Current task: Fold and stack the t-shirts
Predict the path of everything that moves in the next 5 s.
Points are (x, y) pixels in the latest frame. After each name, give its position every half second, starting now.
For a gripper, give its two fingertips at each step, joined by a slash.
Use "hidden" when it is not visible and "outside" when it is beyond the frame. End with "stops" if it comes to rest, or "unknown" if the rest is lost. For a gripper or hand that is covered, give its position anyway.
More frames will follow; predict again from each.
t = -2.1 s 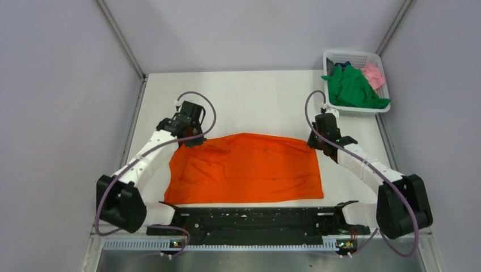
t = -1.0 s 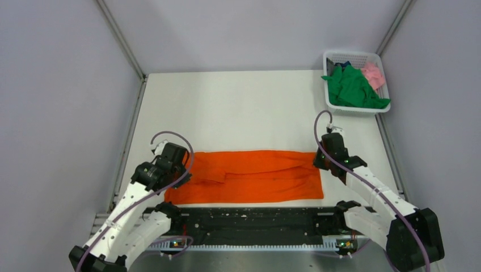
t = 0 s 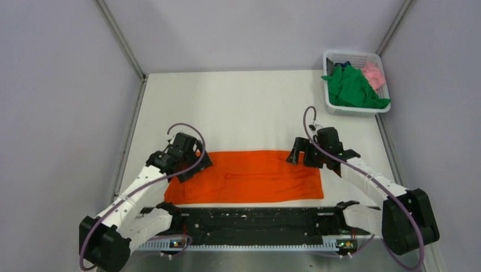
orange t-shirt: (246, 177) (246, 177) (246, 177) (246, 177) (246, 177) (246, 175) (244, 170) (255, 146) (258, 143) stops
robot's left gripper: (193, 175)/(211, 164) (191, 180)/(210, 169) (193, 176)/(211, 165) (192, 177)/(210, 166) (192, 177)/(209, 165) (192, 176)/(209, 164) (193, 166)/(210, 155) (234, 100)/(246, 89) (266, 90)/(274, 79) (247, 94)/(261, 84) (219, 182)/(235, 175)
robot's right gripper: (287, 160)/(303, 162) (299, 171)/(319, 177) (300, 156)/(317, 161) (307, 166)/(316, 169) (316, 164)/(317, 164) (312, 159)/(328, 162) (282, 165)/(300, 166) (266, 188)/(282, 183) (248, 201)/(261, 191) (257, 188)/(273, 181) (272, 198)/(286, 198)

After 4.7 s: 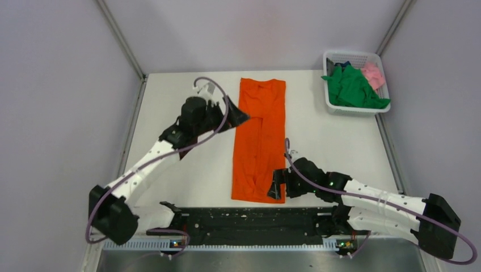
orange t-shirt: (260, 141) (260, 141) (260, 141) (260, 143) (260, 140) (261, 131) (261, 125) stops
robot's left gripper: (233, 123)/(249, 117) (220, 194)/(236, 188) (231, 193)/(237, 191) (235, 195)/(235, 195) (236, 197)/(236, 197) (245, 159)/(245, 159) (241, 134)/(241, 134) (240, 126)/(240, 126) (236, 122)/(246, 117) (226, 126)/(243, 118) (212, 159)/(229, 152)
robot's right gripper: (268, 193)/(285, 190) (271, 199)/(281, 200) (277, 200)/(281, 201) (280, 201)/(280, 202) (279, 204)/(279, 204) (277, 166)/(277, 166) (281, 141)/(281, 141) (281, 132)/(281, 132) (273, 126)/(288, 129) (261, 135)/(278, 134) (248, 143)/(265, 140)

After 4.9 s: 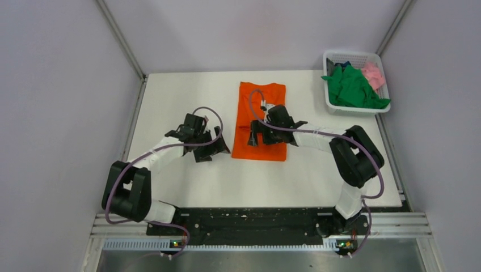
orange t-shirt: (261, 122) (261, 122) (261, 122) (261, 122) (262, 122) (260, 129) (257, 146) (256, 149) (256, 147) (258, 141) (259, 141)
robot's left gripper: (212, 159)/(229, 152) (211, 157)/(228, 151) (218, 158)/(233, 151) (234, 156)/(239, 154) (236, 157)/(236, 157) (235, 160)/(235, 160) (225, 166)/(225, 166) (220, 145)/(220, 145) (226, 129)/(226, 129) (234, 116)/(234, 116) (227, 120)/(243, 113)
robot's right gripper: (248, 143)/(265, 141) (249, 115)/(267, 114) (285, 133)/(305, 136) (284, 153)/(301, 157) (281, 161)/(290, 163) (283, 162)/(283, 162) (280, 175)/(280, 175) (282, 154)/(282, 154) (288, 141)/(288, 141) (288, 132)/(288, 132) (282, 123)/(295, 129)

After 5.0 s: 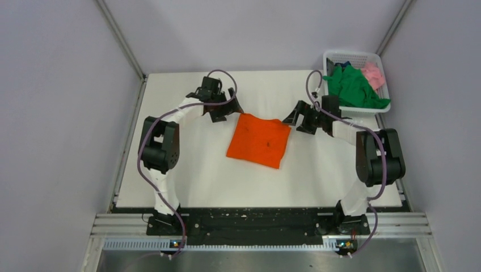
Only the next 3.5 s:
orange t-shirt: (259, 141) (259, 141) (259, 141) (217, 119) (184, 105) (173, 101) stops
robot's left gripper: (227, 119)/(243, 112) (230, 136)/(245, 132) (239, 132)/(239, 132) (195, 112)/(195, 112) (160, 95)/(160, 95) (146, 90)/(164, 84) (180, 127)/(200, 121) (175, 140)/(195, 133)
robot's right gripper: (282, 123)/(295, 129) (272, 152)/(286, 153) (277, 150)/(292, 150) (282, 149)/(299, 149) (285, 148)/(303, 149) (291, 144)/(310, 146) (317, 138)/(338, 145) (324, 139)/(344, 148)

